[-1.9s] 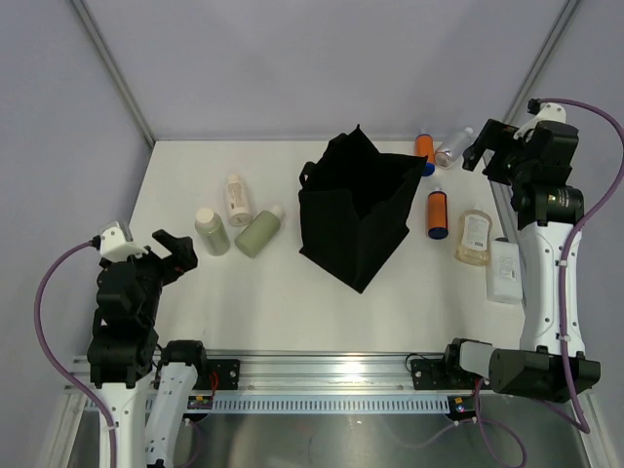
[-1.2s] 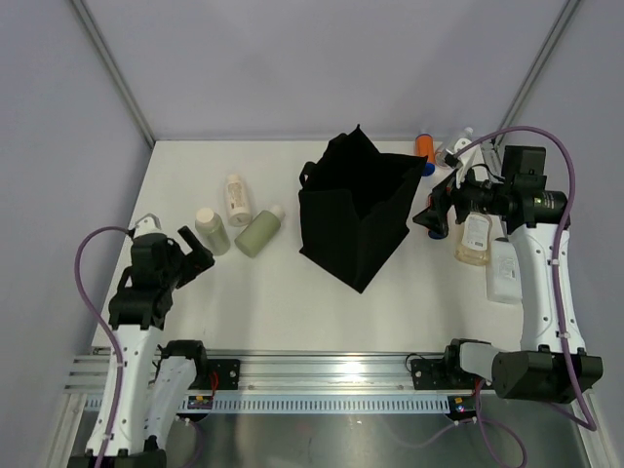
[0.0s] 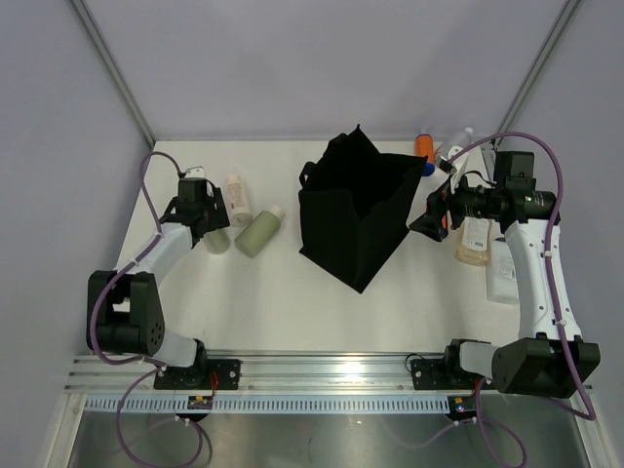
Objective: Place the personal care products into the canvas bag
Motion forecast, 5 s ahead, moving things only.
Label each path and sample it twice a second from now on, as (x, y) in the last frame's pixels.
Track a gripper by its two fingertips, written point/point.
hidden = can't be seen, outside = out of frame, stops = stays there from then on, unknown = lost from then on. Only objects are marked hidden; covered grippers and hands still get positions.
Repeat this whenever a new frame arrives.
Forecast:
black canvas bag: (359, 207) (359, 207) (359, 207) (359, 207) (359, 207) (366, 209) (371, 206) stops
pale green bottle: (212, 232) (229, 206) (275, 152) (362, 164) hidden hidden hidden hidden hidden hidden hidden
orange and blue pump bottle: (438, 213) (438, 213) (438, 213) (438, 213) (438, 213) (438, 213) (438, 213) (438, 213) (439, 214) (445, 196) (463, 137)
robot's left gripper: (198, 224)/(222, 218) (206, 202)/(228, 191) (260, 130)/(280, 121) (356, 140)/(379, 142) (372, 181)/(393, 188) (377, 171)/(405, 178) (362, 141)/(392, 154) (245, 184)/(283, 195) (223, 253)/(256, 251) (222, 260)/(253, 254) (220, 261)/(252, 255)
robot's right gripper: (410, 225)/(427, 200) (409, 223)/(426, 199) (408, 222)/(425, 199) (408, 224)/(424, 201) (408, 229)/(424, 205) (407, 220)/(427, 208) (430, 209)/(454, 211) (437, 203)/(462, 209) (428, 213)/(446, 218) (438, 213)/(453, 221) (453, 137)/(469, 134)

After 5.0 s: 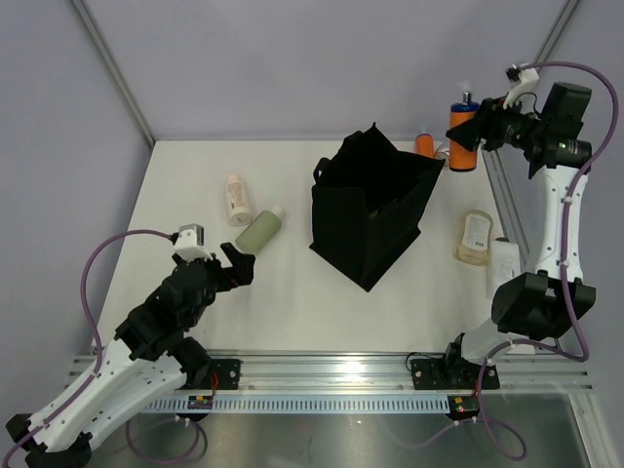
green bottle with white cap: (260, 231) (260, 231) (260, 231) (260, 231) (260, 231) (261, 233) (264, 235) (267, 239) (272, 240) (265, 206) (302, 151)
orange and blue pump bottle: (464, 132) (384, 166) (370, 188) hidden hidden hidden hidden hidden hidden hidden hidden
robot's left gripper: (220, 261)/(252, 255) (217, 263)/(249, 258) (217, 262)/(250, 258) (231, 254)/(265, 257) (245, 222)/(276, 227) (253, 222)/(279, 230) (254, 233)/(279, 237) (257, 245)/(280, 241) (265, 246)/(285, 241) (259, 216)/(272, 204) (265, 155)/(272, 142)
robot's right gripper: (447, 133)/(463, 128) (369, 178)/(374, 158) (366, 220)/(369, 205) (357, 229)/(365, 218) (365, 217)/(377, 195) (405, 191)/(421, 170) (407, 185)/(422, 164) (406, 187)/(421, 170) stops

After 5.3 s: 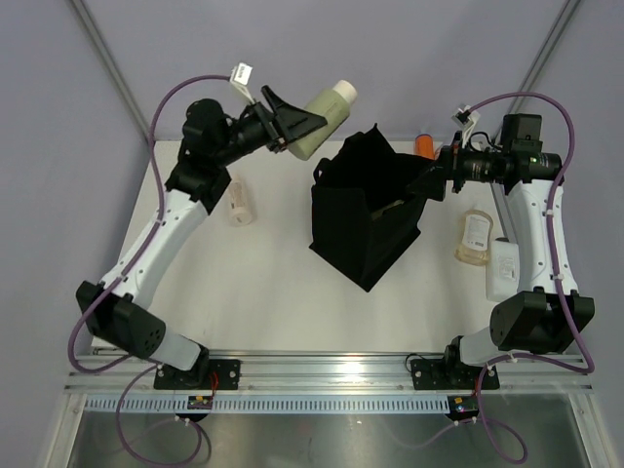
green bottle with white cap: (323, 120) (359, 149) (371, 170) (367, 189) (363, 205) stops
robot's left gripper: (314, 126)/(323, 117) (364, 157)/(381, 154) (357, 179)/(375, 180) (354, 163)/(377, 168) (334, 149)/(359, 162) (241, 207)/(275, 217) (221, 251)/(253, 249) (224, 257)/(254, 253) (224, 260)/(254, 255) stops
robot's right gripper: (407, 188)/(420, 174) (421, 187)/(436, 175) (427, 184)/(446, 174) (449, 200)/(478, 201) (464, 230)/(496, 238) (467, 219)/(496, 226) (453, 219)/(484, 219) (452, 232)/(481, 225) (450, 230)/(475, 224) (452, 250)/(477, 240) (450, 247)/(471, 241)

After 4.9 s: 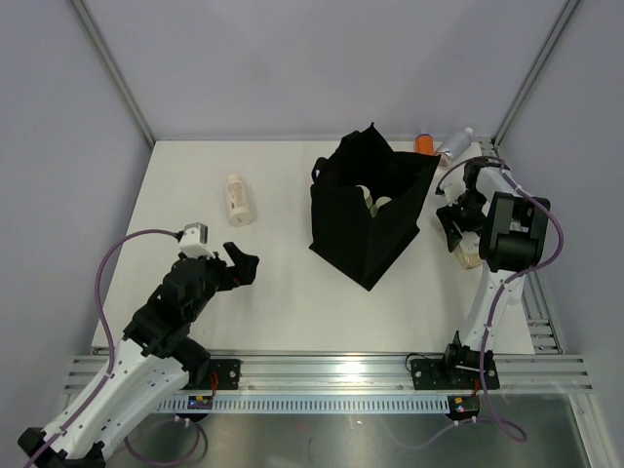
cream lotion bottle: (238, 200) (238, 200) (238, 200) (238, 200) (238, 200) (238, 200) (239, 200) (242, 204) (247, 214) (275, 184) (304, 149)
clear amber soap bottle: (463, 239) (469, 205) (481, 118) (389, 127) (375, 172) (382, 190) hidden hidden hidden hidden hidden
robot's left gripper: (226, 262)/(256, 257) (224, 263)/(252, 257) (221, 266)/(248, 259) (218, 270)/(246, 261) (216, 272)/(242, 262) (213, 258)/(242, 242) (219, 213)/(246, 200) (232, 208)/(255, 200) (242, 224)/(262, 214) (260, 225)/(269, 209) (266, 158)/(275, 148)
robot's right gripper: (454, 249)/(472, 242) (446, 231)/(461, 236) (467, 144)/(484, 145) (360, 149)/(373, 127) (361, 189)/(375, 169) (366, 183)/(383, 159) (396, 168)/(414, 144) (411, 191)/(426, 175) (421, 189)/(434, 177) stops

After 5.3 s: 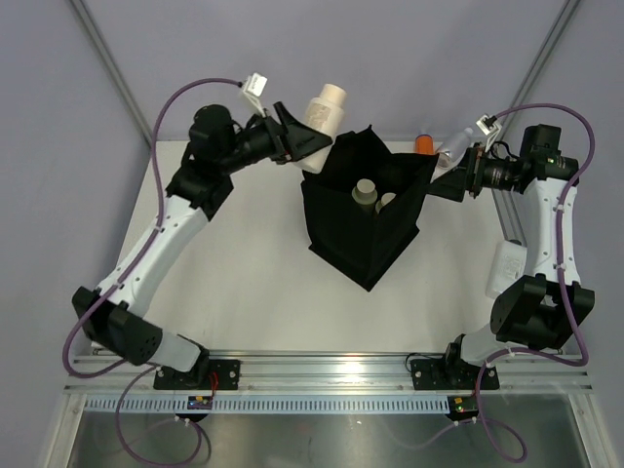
cream lotion bottle: (320, 129) (356, 154) (367, 194) hidden hidden hidden hidden hidden hidden hidden hidden
white bottle with dark cap: (507, 270) (507, 270) (507, 270) (507, 270) (507, 270) (507, 270) (497, 268) (490, 267) (474, 253) (477, 206) (463, 118)
robot's left gripper: (315, 138)/(329, 135) (354, 169)/(375, 171) (351, 155)/(378, 163) (288, 149)/(321, 163) (240, 222)/(273, 228) (233, 232)/(265, 234) (237, 233)/(268, 235) (239, 232)/(270, 233) (237, 232)/(268, 233) (230, 233)/(261, 232) (222, 233)/(253, 232)
robot's right gripper: (425, 188)/(434, 182) (430, 192)/(441, 184) (442, 192)/(464, 190) (483, 238)/(519, 244) (494, 256)/(531, 262) (493, 263)/(528, 270) (480, 265)/(512, 275) (474, 268)/(500, 276) (459, 254)/(479, 262) (459, 212)/(474, 218) (444, 122)/(465, 113)

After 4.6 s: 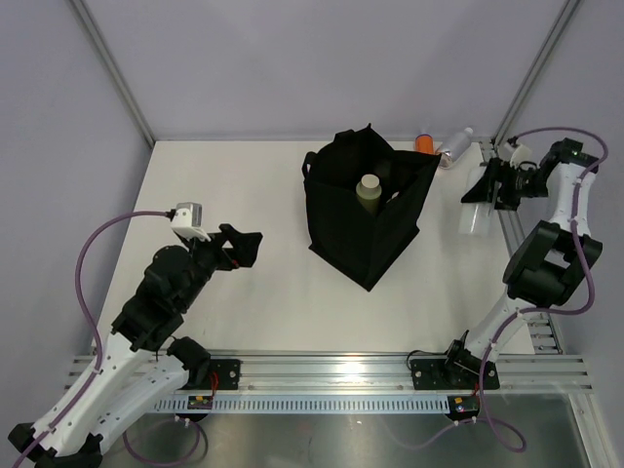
orange and blue pump bottle: (424, 153) (424, 153) (424, 153) (424, 153) (424, 153) (424, 153) (426, 160) (430, 170) (437, 198) (444, 219) (450, 214)
white bottle with dark cap: (478, 199) (451, 122) (367, 172) (362, 201) stops
robot's left gripper: (229, 233)/(260, 233) (222, 234)/(253, 232) (214, 243)/(244, 239) (215, 245)/(245, 240) (216, 246)/(246, 241) (227, 250)/(257, 243) (230, 252)/(261, 245) (232, 253)/(263, 246) (227, 250)/(257, 243) (227, 251)/(257, 244) (223, 252)/(252, 245)
robot's right gripper: (463, 199)/(479, 205) (425, 123)/(445, 112) (356, 182)/(371, 166) (368, 159)/(391, 136) (444, 105)/(474, 106) (419, 165)/(443, 166) (414, 161)/(436, 162) (418, 165)/(434, 165) (430, 214)/(447, 215) (433, 231)/(457, 232) (438, 218)/(453, 223)

